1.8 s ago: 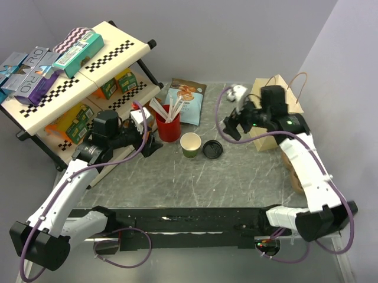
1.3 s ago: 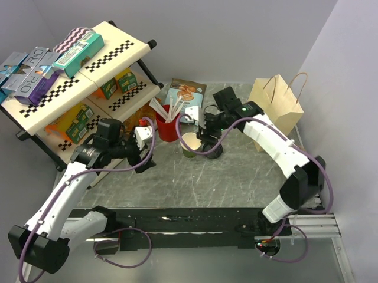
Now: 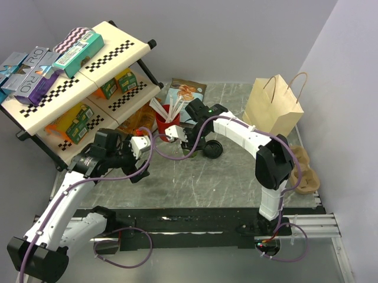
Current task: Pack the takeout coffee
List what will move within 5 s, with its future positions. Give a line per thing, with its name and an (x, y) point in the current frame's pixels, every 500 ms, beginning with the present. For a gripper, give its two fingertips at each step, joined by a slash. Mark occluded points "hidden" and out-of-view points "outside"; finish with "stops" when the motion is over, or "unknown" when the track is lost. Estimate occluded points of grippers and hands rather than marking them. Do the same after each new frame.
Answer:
green paper cup: (191, 145) (190, 145) (191, 159) (191, 174) stops
black plastic lid: (213, 149) (213, 149) (213, 149) (213, 149) (213, 149) (213, 149) (213, 149) (214, 146) (220, 137) (199, 154) (190, 162)
robot's left gripper: (140, 156)/(149, 173) (138, 156)/(148, 174) (135, 164)/(144, 182) (136, 163)/(145, 181) (136, 163)/(145, 182) (139, 162)/(149, 178) (136, 161)/(147, 176) (134, 158)/(146, 173) (138, 156)/(149, 171) (156, 136)/(165, 155) (169, 146)/(175, 165)
robot's right gripper: (191, 152)/(190, 147) (190, 151)/(190, 151) (194, 161)/(194, 161) (195, 177)/(194, 175) (206, 165)/(204, 160) (223, 156)/(221, 151) (221, 157)/(219, 153) (218, 155)/(218, 154) (218, 146)/(218, 146) (197, 152)/(197, 152) (192, 161)/(192, 161)

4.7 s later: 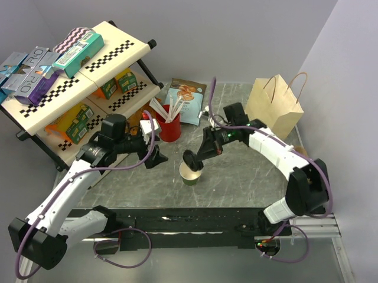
robot's left gripper: (160, 140)/(168, 158) (172, 148)/(177, 167) (177, 148)/(181, 166) (182, 149)/(185, 168) (183, 150)/(186, 169) (183, 150)/(187, 169) (183, 151)/(186, 170) (184, 151)/(188, 169) (185, 151)/(189, 169) stops

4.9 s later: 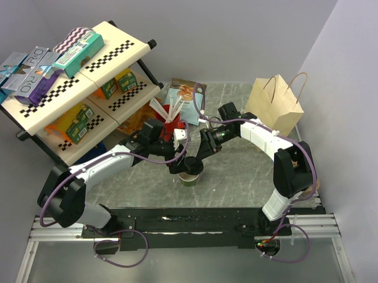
robot's left gripper: (186, 153)/(190, 170) (187, 153)/(190, 170) (187, 153)/(190, 170) (187, 153)/(190, 170) (187, 153)/(190, 170) (186, 154)/(190, 171) (186, 154)/(190, 171) (185, 155)/(189, 172) (184, 158)/(188, 175) (184, 159)/(187, 175) (184, 161)/(187, 176)

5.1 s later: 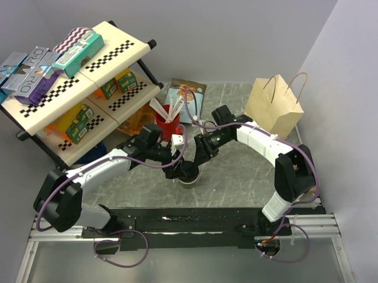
robot's right gripper: (193, 166)/(197, 163) (194, 166)/(198, 163) (195, 165)/(199, 162) (195, 164)/(199, 161) (195, 164)/(199, 161) (195, 165)/(199, 161) (194, 165)/(198, 161) (194, 165)/(198, 162) (194, 165)/(198, 162) (194, 166)/(198, 162) (193, 175)/(197, 170)

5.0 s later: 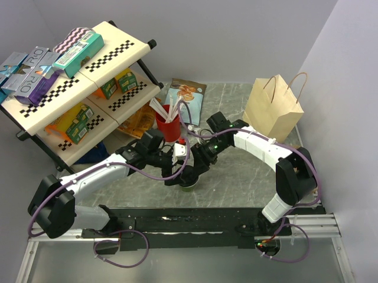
robot's right gripper: (193, 176)/(198, 171) (193, 180)/(198, 175) (191, 180)/(196, 178) (191, 184)/(196, 181) (190, 181)/(196, 177) (194, 169)/(200, 164) (195, 168)/(201, 163) (203, 173)/(207, 162) (201, 173)/(204, 161) stops

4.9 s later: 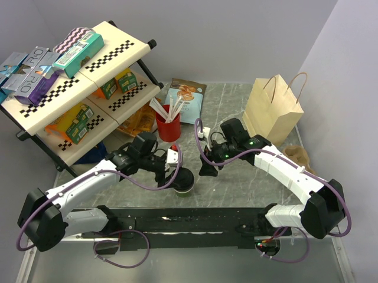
robot's left gripper: (181, 169)/(180, 186) (183, 171)/(180, 189) (182, 171)/(180, 189) (182, 170)/(181, 188) (182, 168)/(182, 186) (182, 167)/(182, 184) (181, 166)/(183, 183) (172, 158)/(179, 173) (171, 162)/(179, 166) (173, 168)/(179, 171) (173, 172)/(178, 174)
robot's right gripper: (199, 174)/(203, 162) (199, 174)/(203, 162) (199, 174)/(202, 162) (198, 174)/(202, 163) (191, 175)/(196, 167) (185, 172)/(190, 166) (184, 173)/(189, 168) (183, 172)/(189, 169) (184, 173)/(189, 169) (184, 171)/(189, 168) (184, 170)/(189, 167)

